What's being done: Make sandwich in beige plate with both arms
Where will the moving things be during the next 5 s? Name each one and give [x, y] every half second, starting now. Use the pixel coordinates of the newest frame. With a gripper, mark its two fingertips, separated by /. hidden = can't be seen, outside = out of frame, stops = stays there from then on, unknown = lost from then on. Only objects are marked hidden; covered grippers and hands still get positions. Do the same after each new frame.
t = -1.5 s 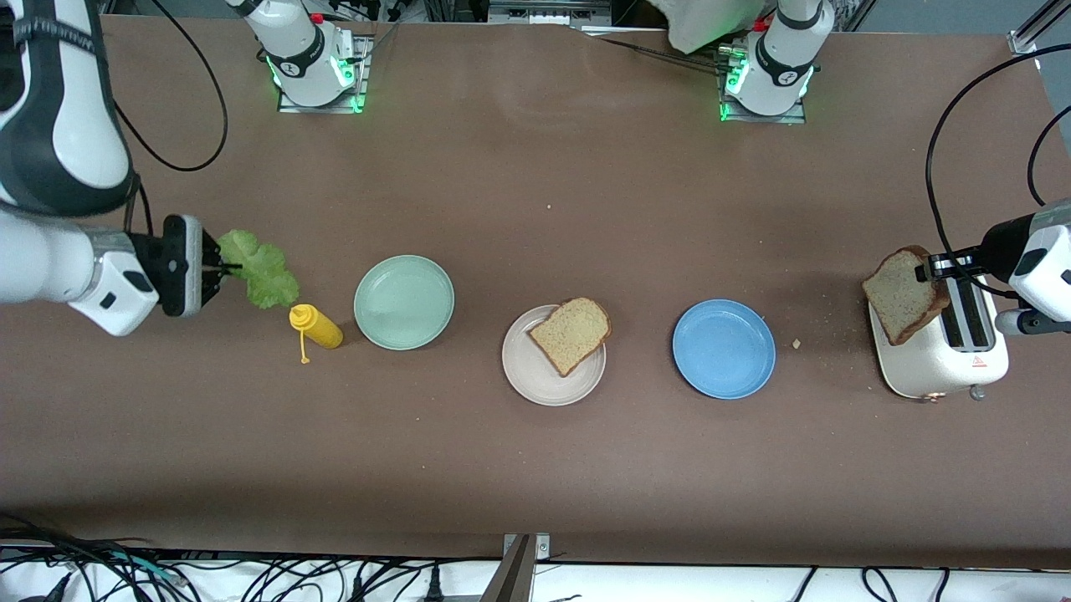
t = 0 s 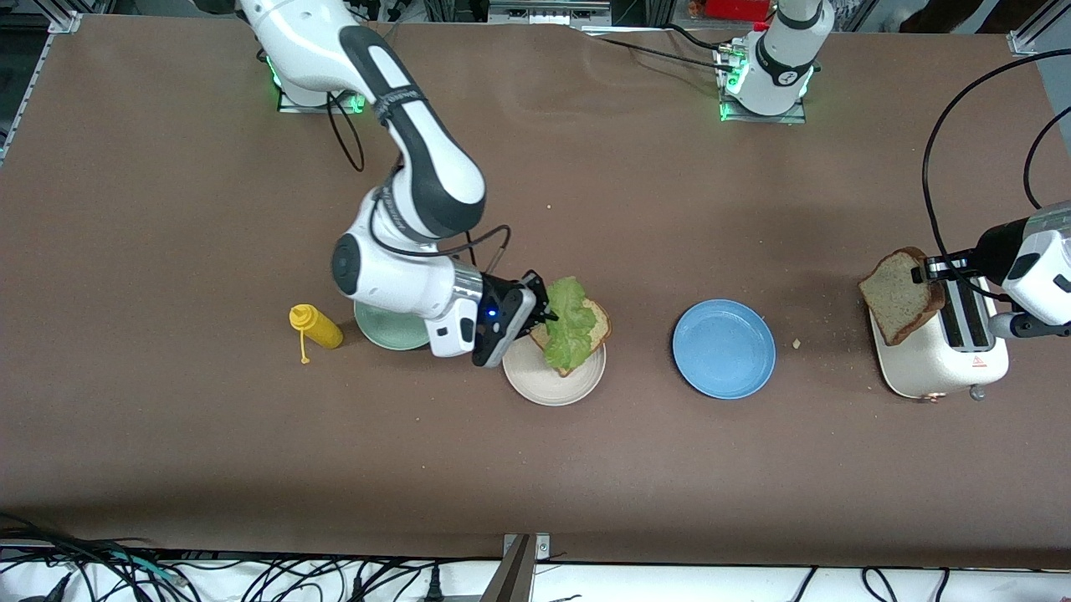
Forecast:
green lettuce leaf: [569, 324] [575, 333] [573, 339] [572, 340] [563, 339] [552, 341] stops
slice of bread: [900, 294] [900, 294] [900, 295] [898, 296] [862, 294] [760, 297] [647, 324] [569, 349] [547, 347] stops
robot's left gripper: [915, 275]/[919, 275] [914, 275]/[919, 275] [914, 275]/[919, 275] [912, 276]/[917, 275] [886, 276]/[890, 276] [763, 277]/[767, 276] [656, 312]/[659, 310] [570, 340]/[573, 338] [546, 327]/[549, 326] [544, 336]/[547, 334] [546, 323]/[551, 321]
robot's right gripper: [554, 321]/[555, 319] [553, 337]/[554, 335] [560, 335]/[561, 334] [550, 345]/[565, 331] [514, 361]/[544, 329] [418, 376]/[453, 346] [290, 354]/[333, 327] [202, 278]/[259, 263] [117, 232]/[187, 225] [92, 215]/[166, 212] [77, 207]/[150, 206]

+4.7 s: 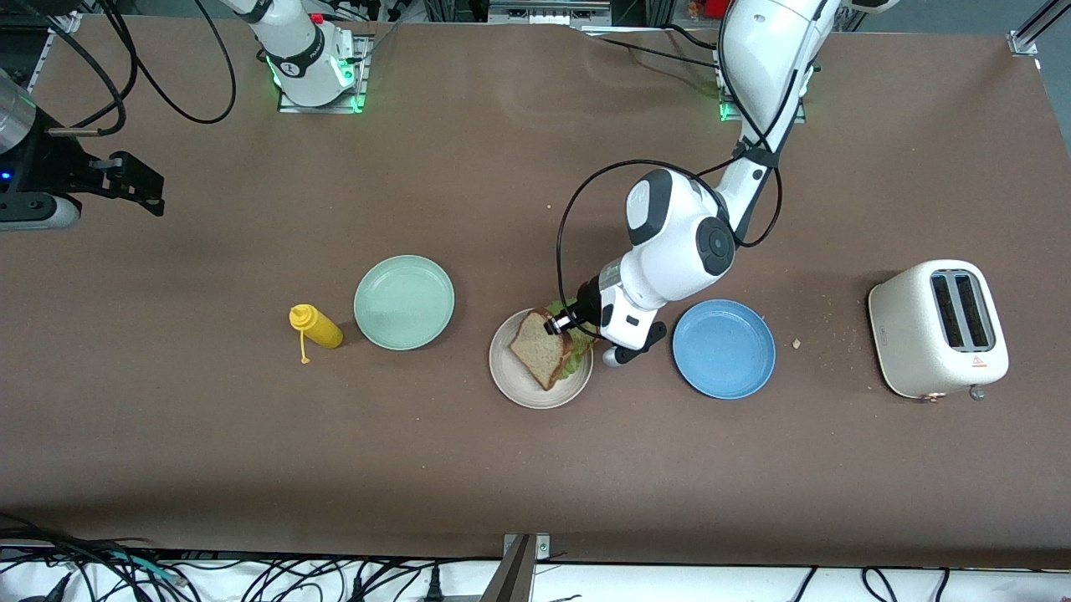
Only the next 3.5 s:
robot's left gripper: [545, 329]/[548, 327] [544, 325]/[554, 319] [543, 307]/[579, 292] [579, 298]/[622, 285] [717, 282]/[770, 268] [822, 276]/[883, 269] [860, 273]/[917, 270] [859, 271]/[918, 268]

